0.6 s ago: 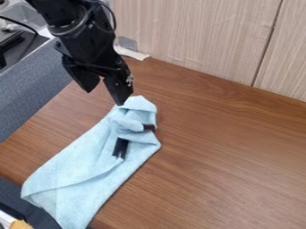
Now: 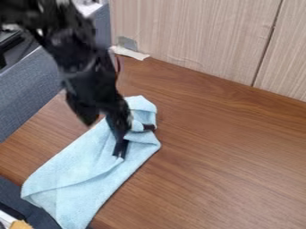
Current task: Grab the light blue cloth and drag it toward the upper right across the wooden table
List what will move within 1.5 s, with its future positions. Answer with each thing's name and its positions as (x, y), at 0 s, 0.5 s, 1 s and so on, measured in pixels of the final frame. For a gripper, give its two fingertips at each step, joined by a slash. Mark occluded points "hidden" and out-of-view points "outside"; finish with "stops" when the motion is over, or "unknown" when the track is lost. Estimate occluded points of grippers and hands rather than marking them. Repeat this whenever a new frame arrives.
light blue cloth: (89, 168) (89, 168) (95, 163) (125, 150)
black robot gripper: (89, 126)/(119, 141) (96, 156)/(126, 173) (105, 151)/(135, 167) (135, 138)/(165, 153)

